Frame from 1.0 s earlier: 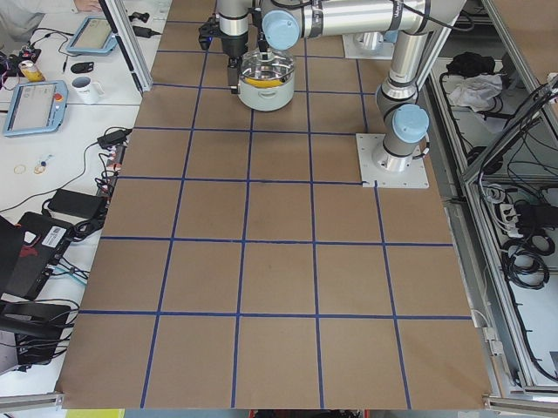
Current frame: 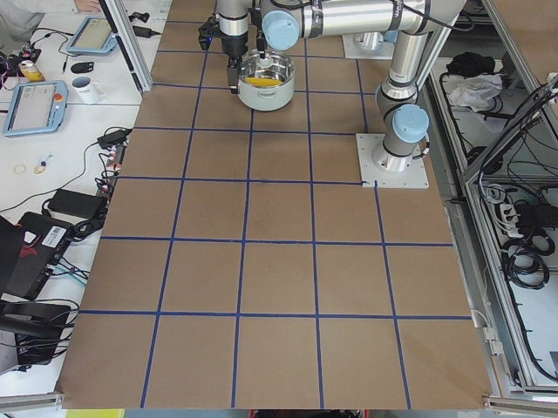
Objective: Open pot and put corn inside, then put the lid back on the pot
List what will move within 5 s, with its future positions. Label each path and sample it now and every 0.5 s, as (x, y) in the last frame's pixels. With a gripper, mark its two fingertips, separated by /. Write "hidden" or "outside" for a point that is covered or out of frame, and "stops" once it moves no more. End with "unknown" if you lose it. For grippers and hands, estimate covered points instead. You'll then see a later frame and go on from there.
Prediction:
robot's right gripper: (263, 60)/(264, 52) (258, 57)/(260, 45) (244, 15)/(248, 4) outside outside outside outside outside outside stops

